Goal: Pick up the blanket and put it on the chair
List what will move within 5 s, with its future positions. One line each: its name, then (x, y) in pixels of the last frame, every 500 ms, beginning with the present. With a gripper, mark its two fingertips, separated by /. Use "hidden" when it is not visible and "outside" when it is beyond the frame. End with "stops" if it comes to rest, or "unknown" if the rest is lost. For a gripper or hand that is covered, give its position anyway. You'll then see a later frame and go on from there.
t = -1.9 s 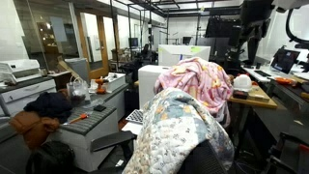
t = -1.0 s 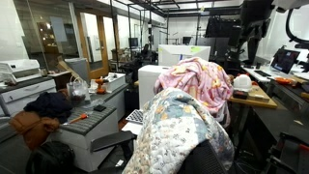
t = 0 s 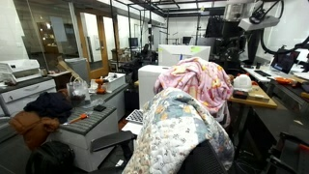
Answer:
pink patterned blanket: (195, 86) (195, 86) (195, 86) (195, 87) (195, 87) (194, 87) (194, 86) (193, 85) (192, 80) (190, 77) (188, 76)
gripper: (233, 60)/(218, 63) (222, 63)/(208, 66) (212, 64)/(200, 67) (210, 69)/(199, 71) (205, 74)/(199, 76) (200, 76)/(199, 76) (193, 71)/(192, 71) (196, 64)/(196, 63) (193, 53)/(192, 53) (189, 46)/(188, 45) (185, 46)/(184, 45)

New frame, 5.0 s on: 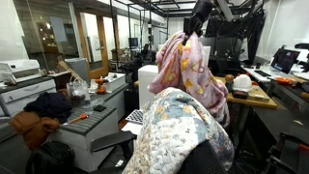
pink patterned blanket: (188, 76) (186, 69) (190, 60) (190, 57) (182, 57) (176, 60) (170, 73) (171, 98) (180, 133) stops
gripper: (185, 46)/(184, 45) (183, 33)/(182, 32) (194, 4)/(194, 2) outside (178, 4)/(177, 2) (168, 10)/(167, 8) (157, 36)/(156, 34) (152, 44)/(144, 31) (153, 36)/(136, 14) (172, 41)/(157, 30) (199, 62)/(184, 57)

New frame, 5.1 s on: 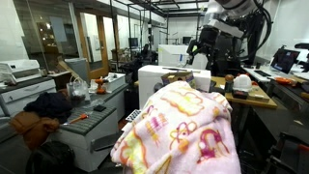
gripper: (206, 69)/(190, 64) (231, 95)/(213, 91) (239, 105)/(220, 100) (239, 110)/(223, 105) (233, 101)/(222, 95) (223, 107)/(213, 101) (221, 105)/(209, 99) (222, 113)/(210, 107) (214, 114)/(209, 111) (211, 109)/(210, 109) (213, 98)/(213, 97)

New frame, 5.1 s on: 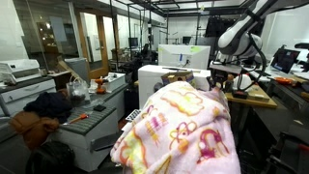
pink patterned blanket: (180, 132) (181, 128) (181, 124) (182, 119) (179, 111) (168, 102) (147, 89) (142, 89) (147, 104) (162, 117) (162, 117)
gripper: (214, 95)/(213, 95) (212, 74)/(211, 74) (198, 54)/(198, 54) (183, 35)/(182, 35) (164, 11)/(163, 10) outside outside outside outside outside (159, 38)/(140, 30)

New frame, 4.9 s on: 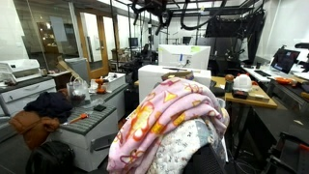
pink patterned blanket: (162, 117) (162, 117) (162, 117) (162, 117) (162, 115) (162, 113) (163, 116) (166, 120) (171, 122) stops
black office chair with patchwork quilt: (171, 141) (171, 141) (171, 141) (171, 141) (171, 141) (171, 141) (172, 142) (174, 144) (177, 146) stops
gripper: (154, 34)/(134, 24) (188, 66)/(170, 62) (215, 90)/(197, 88) (223, 104)/(204, 101) (212, 107)/(193, 104) (200, 100)/(181, 94) (200, 98)/(180, 91) (213, 101)/(190, 95) (219, 97)/(197, 90) (217, 93)/(198, 87) (211, 91)/(192, 89)

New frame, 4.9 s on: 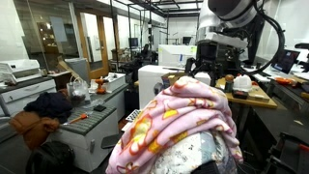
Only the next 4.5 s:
gripper: (211, 89)/(192, 87) (218, 105)/(200, 104) (226, 118)/(206, 117) (226, 114)/(205, 110) (227, 103)/(206, 99) (225, 84)/(206, 83) (222, 67)/(206, 68) (224, 57)/(210, 59) (231, 49)/(221, 52) (234, 43)/(228, 45)

